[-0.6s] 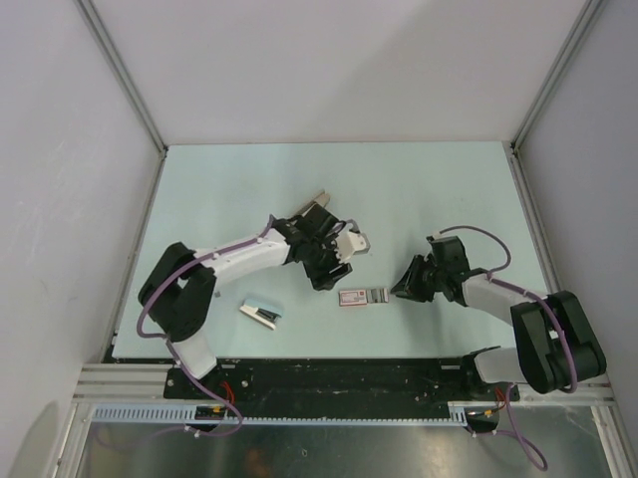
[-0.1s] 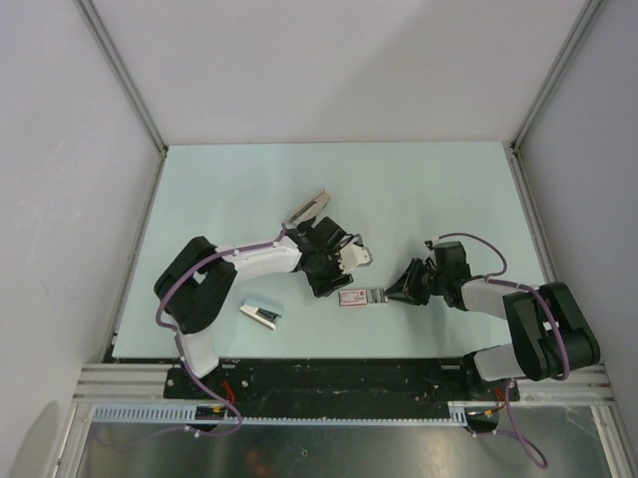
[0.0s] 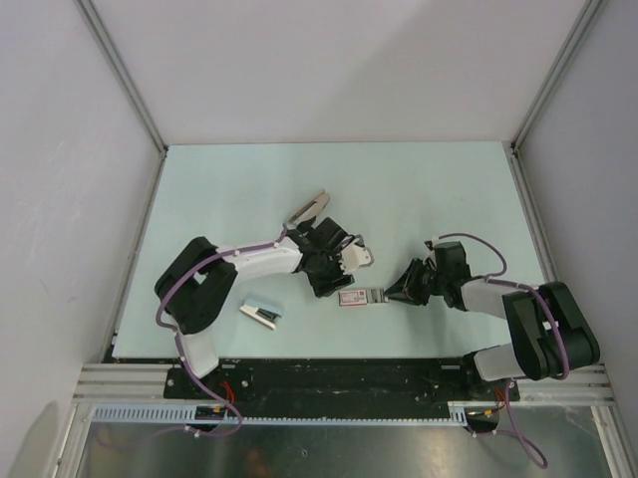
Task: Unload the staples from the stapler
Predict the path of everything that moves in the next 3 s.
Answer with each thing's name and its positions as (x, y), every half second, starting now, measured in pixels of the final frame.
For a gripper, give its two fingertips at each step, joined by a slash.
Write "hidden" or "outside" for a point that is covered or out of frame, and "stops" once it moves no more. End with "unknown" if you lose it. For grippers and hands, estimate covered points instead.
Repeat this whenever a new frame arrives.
robot's left gripper: (324, 276)/(330, 295) (330, 278)/(336, 297) (330, 277)/(336, 297) (330, 278)/(336, 297) (330, 277)/(336, 297) (323, 267)/(333, 296) (270, 202)/(296, 228)
robot's right gripper: (386, 292)/(388, 294) (378, 296)/(380, 298) (370, 296)/(372, 298) (363, 295)/(367, 297) (360, 294)/(365, 297) (372, 289)/(387, 297) (363, 254)/(390, 261)

